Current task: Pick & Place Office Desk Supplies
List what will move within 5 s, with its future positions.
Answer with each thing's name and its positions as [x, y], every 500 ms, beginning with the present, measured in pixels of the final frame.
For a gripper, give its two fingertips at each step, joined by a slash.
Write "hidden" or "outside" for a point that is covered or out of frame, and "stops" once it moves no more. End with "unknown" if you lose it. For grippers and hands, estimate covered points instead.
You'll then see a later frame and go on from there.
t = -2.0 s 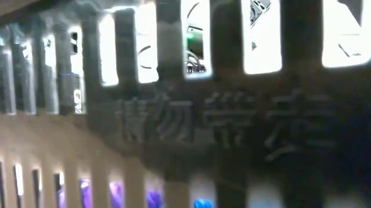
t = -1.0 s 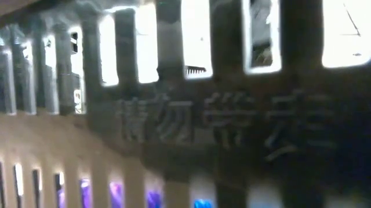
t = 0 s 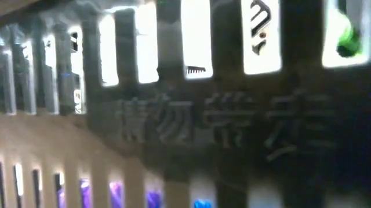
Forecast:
black basket with colorful items: [185, 110] [188, 107] [194, 113] [194, 113] [194, 113] [183, 111] [183, 121] [195, 126] [207, 113] [217, 76] [220, 62]
right gripper: outside outside outside outside outside outside [348, 156]/[330, 144] [309, 149]/[298, 141] [278, 131]/[271, 125] [259, 94]/[254, 90] [248, 78]/[245, 74]

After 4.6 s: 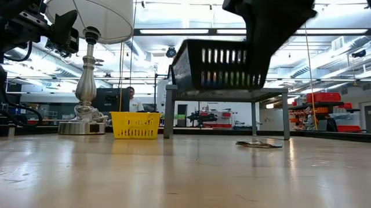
black basket with colorful items: [219, 68] [220, 61] [220, 53] [221, 57] [221, 63] [221, 66] [223, 69] [226, 73] stops
right gripper: [255, 87]/[250, 83] [246, 75]/[243, 72] [238, 64]/[236, 62] [236, 65]/[235, 63] [236, 68]/[235, 66] [236, 69]/[235, 67] [235, 69]/[235, 67] [233, 68]/[234, 66] [230, 67]/[233, 66] [228, 66]/[231, 65] [227, 61]/[229, 60]

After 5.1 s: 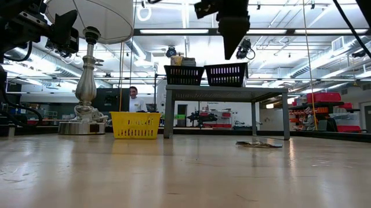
right gripper: [227, 60]/[229, 59] [228, 57]/[231, 57] [232, 55]/[235, 55] [246, 68]/[246, 67] [255, 78]/[254, 76] [232, 73]/[235, 72] [235, 71]/[236, 70] [233, 73]/[234, 71] [229, 65]/[230, 65] [224, 58]/[226, 58] [222, 65]/[224, 65]

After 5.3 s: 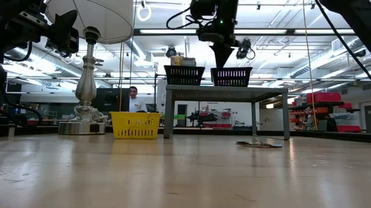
right gripper: [219, 71]/[220, 70] [217, 74]/[219, 73] [215, 79]/[217, 77] [210, 78]/[212, 77] [208, 68]/[210, 67] [199, 64]/[201, 63] [172, 82]/[176, 79] [145, 100]/[151, 96] [133, 114]/[139, 110] [136, 123]/[142, 120] [140, 123]/[143, 122]

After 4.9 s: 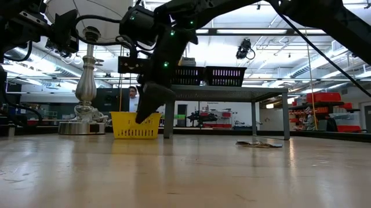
yellow plastic basket: [136, 125] [143, 124] [185, 114] [235, 97] [266, 77] [247, 58] [232, 62] [211, 65] [179, 66] [148, 66] [144, 69]
right gripper: [137, 123]/[140, 121] [148, 124]/[150, 122] [189, 111]/[191, 109] [237, 93]/[239, 91] [266, 70]/[268, 68] [248, 48]/[250, 46] [235, 55]/[237, 54] [215, 60]/[217, 58] [184, 61]/[187, 59] [154, 62]/[156, 60] [148, 66]/[151, 64]

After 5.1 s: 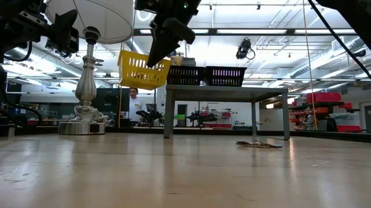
black basket with colorful items: [225, 77] [228, 77] [232, 78] [236, 78] [240, 79] [243, 79] [248, 79] [253, 80] [257, 80] [260, 80] [263, 80]
black basket with boxed supplies: [185, 76] [190, 76] [194, 76] [199, 76] [203, 77] [205, 77] [210, 77] [214, 76] [219, 76] [222, 76] [225, 76]
yellow plastic basket: [144, 70] [151, 72] [154, 73] [158, 73] [161, 74] [163, 74] [167, 75] [172, 74] [175, 75] [178, 74] [181, 75]
gray metal shelf: [227, 106] [227, 106] [230, 106] [233, 107] [236, 107] [237, 107] [241, 107] [244, 107] [247, 107] [249, 108] [252, 108]
right gripper: [148, 67]/[151, 65] [155, 69]/[157, 68] [157, 69]/[159, 68] [160, 70]/[161, 68] [163, 70]/[165, 69] [163, 70]/[165, 68] [168, 70]/[170, 69] [173, 70]/[175, 68] [176, 71]/[178, 69] [179, 71]/[181, 70] [181, 72]/[183, 70]

